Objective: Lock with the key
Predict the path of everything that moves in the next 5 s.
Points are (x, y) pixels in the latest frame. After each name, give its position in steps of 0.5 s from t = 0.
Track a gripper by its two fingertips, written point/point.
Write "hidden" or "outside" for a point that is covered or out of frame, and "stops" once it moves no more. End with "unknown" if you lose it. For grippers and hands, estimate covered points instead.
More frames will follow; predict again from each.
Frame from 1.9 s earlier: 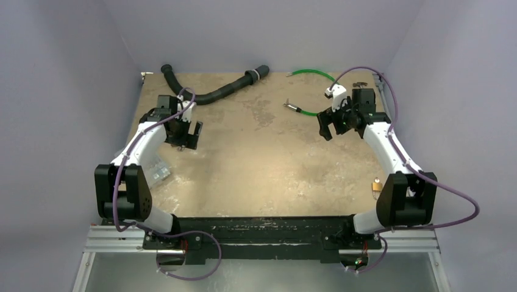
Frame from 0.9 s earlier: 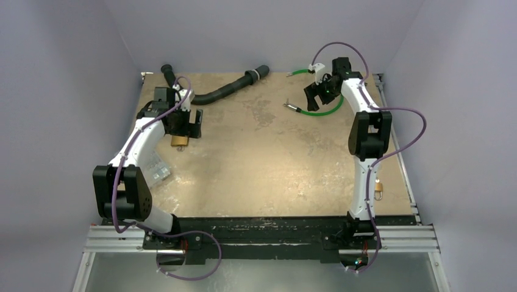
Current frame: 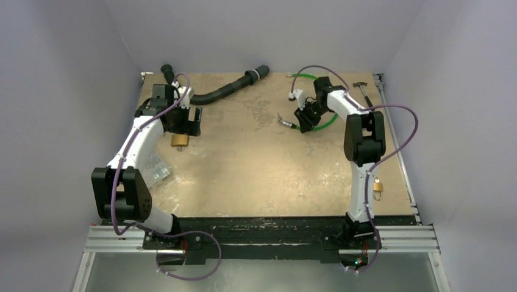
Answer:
green cable lock: (313, 102) (312, 135) (312, 136) (307, 132) (299, 127) (284, 116) (277, 120) (272, 120) (257, 113) (242, 90) (245, 79)
small keys on ring: (279, 119) (276, 153) (276, 153) (277, 157) (279, 162) (278, 159) (277, 166) (276, 168) (271, 164) (245, 132) (254, 126)
robot's left gripper: (178, 130)/(200, 133) (189, 133)/(209, 138) (195, 125)/(215, 131) (190, 124)/(211, 129) (195, 121)/(215, 127) (218, 105)/(234, 114) (239, 87)/(252, 101) (250, 99)/(256, 106) (247, 100)/(249, 101) (239, 79)/(241, 79) (240, 64)/(242, 64)
robot's right gripper: (301, 132)/(304, 128) (314, 163)/(314, 154) (341, 136)/(353, 131) (338, 138)/(346, 137) (325, 124)/(325, 124) (315, 92)/(315, 91) (300, 94)/(300, 94) (296, 91)/(297, 90) (287, 94)/(300, 79) (284, 106)/(303, 103) (276, 109)/(291, 113)

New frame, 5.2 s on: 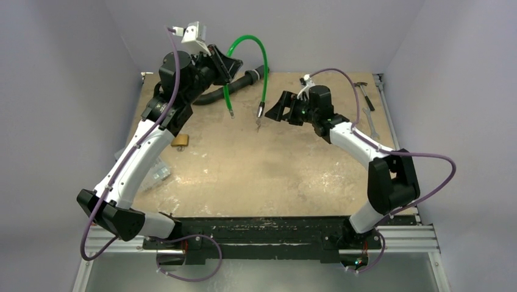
green cable lock: (246, 74) (247, 73) (249, 71) (250, 72) (250, 71) (250, 68) (247, 64) (238, 39) (247, 20) (257, 13) (263, 12)
small keys on ring: (258, 123) (260, 123) (264, 122) (261, 123) (259, 124) (262, 122) (259, 118) (264, 101) (264, 90) (262, 85) (256, 83)
robot's left gripper: (239, 61)/(241, 61) (241, 60)/(243, 60) (243, 58)/(244, 58) (247, 61)/(248, 61) (247, 59)/(248, 59) (248, 57)/(249, 58) (239, 55)/(241, 55) (211, 34)/(212, 34) (222, 6)/(223, 5) outside outside
robot's right gripper: (267, 114)/(281, 117) (259, 108)/(272, 112) (261, 107)/(261, 107) (266, 98)/(275, 100) (265, 103)/(276, 106) (262, 106)/(271, 109) (260, 102)/(262, 102) (270, 84)/(269, 83) (270, 69)/(270, 66) (268, 64)/(267, 61) (266, 67)/(265, 62)

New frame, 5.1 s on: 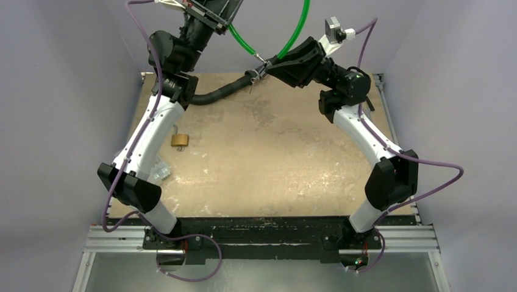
green cable lock: (264, 11) (259, 11) (259, 8) (256, 13) (253, 17) (255, 19) (257, 22) (269, 39) (282, 28) (290, 13) (289, 15)
small keys on ring: (254, 82) (256, 85) (254, 78) (256, 82) (257, 86) (258, 86) (258, 86) (263, 102) (270, 94) (275, 83) (274, 82)
robot's left gripper: outside outside outside (246, 8)/(247, 8) (243, 15)/(244, 14) (246, 21)/(247, 21) (248, 22)/(248, 22) (260, 41)/(261, 41) (261, 49)/(266, 47) (255, 65)/(261, 77) (271, 79)/(274, 91)
robot's right gripper: (266, 68)/(265, 64) (265, 65)/(264, 62) (263, 58)/(263, 56) (264, 64)/(263, 61) (262, 64)/(261, 62) (262, 61)/(262, 60) (262, 62)/(262, 61) (261, 57)/(262, 57) (270, 45)/(270, 45) (278, 34)/(278, 34) (276, 39)/(276, 38)

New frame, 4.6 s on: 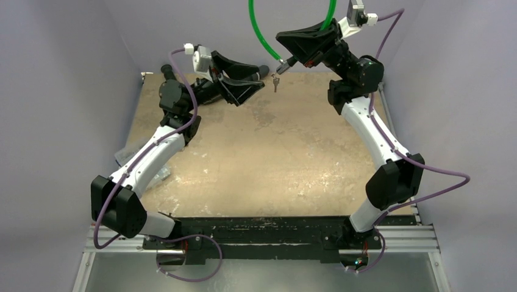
green cable lock: (292, 11) (289, 16) (285, 19) (281, 22) (302, 34) (301, 39) (302, 45) (310, 57) (315, 65) stops
small keys on ring: (275, 81) (273, 82) (275, 88) (275, 91) (268, 89) (270, 87) (271, 87) (274, 91) stops
robot's left gripper: (259, 70)/(264, 83) (272, 78)/(274, 89) (276, 79)/(276, 80) (277, 83)/(277, 83) (272, 78)/(272, 78) (275, 79)/(275, 82) (247, 62)/(265, 78) (270, 80)/(283, 94) (273, 89)/(280, 97) (276, 93)/(278, 95) (276, 91)/(276, 91)
robot's right gripper: (278, 35)/(278, 34) (275, 40)/(275, 39) (273, 45)/(273, 44) (273, 52)/(272, 44) (271, 54)/(271, 52) (272, 56)/(272, 53) (275, 47)/(276, 47) (278, 62)/(281, 64) stops

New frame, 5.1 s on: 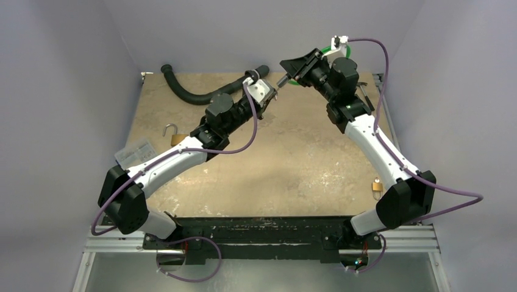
green cable lock: (317, 66) (316, 66) (312, 63) (309, 64) (310, 64) (314, 62) (322, 58) (316, 65) (316, 63) (312, 59) (297, 69)
small keys on ring: (275, 94) (275, 96) (275, 94) (274, 96) (274, 99) (276, 99) (279, 93) (276, 102) (274, 111) (263, 116) (241, 108)
robot's left gripper: (276, 91)/(276, 91) (276, 90)/(277, 91) (276, 90)/(276, 90) (276, 95)/(276, 95) (276, 99)/(276, 99) (274, 98)/(278, 102) (267, 99)/(277, 110) (277, 97)/(285, 108) (280, 100)/(281, 100) (273, 122)/(274, 122) (237, 101)/(237, 101)
robot's right gripper: (282, 62)/(284, 64) (280, 62)/(283, 64) (279, 59)/(281, 60) (278, 61)/(280, 62) (277, 64)/(279, 64) (279, 59)/(280, 59) (285, 55)/(287, 55) (277, 68)/(279, 68) (276, 69)/(279, 69) (276, 58)/(278, 58) (265, 92)/(268, 90)

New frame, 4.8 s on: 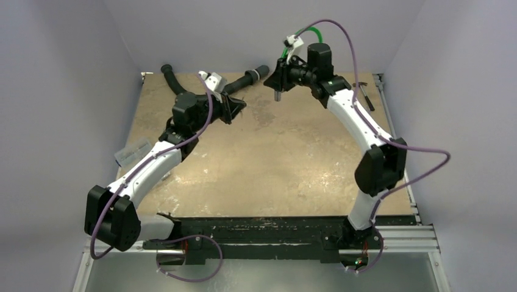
green cable lock: (300, 63) (292, 83) (293, 97) (295, 101) stops
small keys on ring: (243, 106) (237, 110) (241, 112) (255, 117) (277, 119) stops
robot's left gripper: (245, 103)/(246, 104) (236, 102)/(237, 103) (241, 106)/(242, 106) (254, 110)/(255, 110) (280, 116)/(281, 116) (287, 118)/(287, 118) (278, 115)/(281, 115) (268, 105)/(283, 109) (208, 99)/(228, 100) (172, 133)/(194, 129) (170, 139)/(191, 136)
robot's right gripper: (265, 81)/(267, 80) (274, 108)/(276, 106) (287, 116)/(290, 112) (283, 110)/(295, 98) (307, 91)/(323, 84) (307, 101)/(324, 94) (309, 104)/(325, 98) (309, 107)/(325, 100) (317, 134)/(333, 123) stops

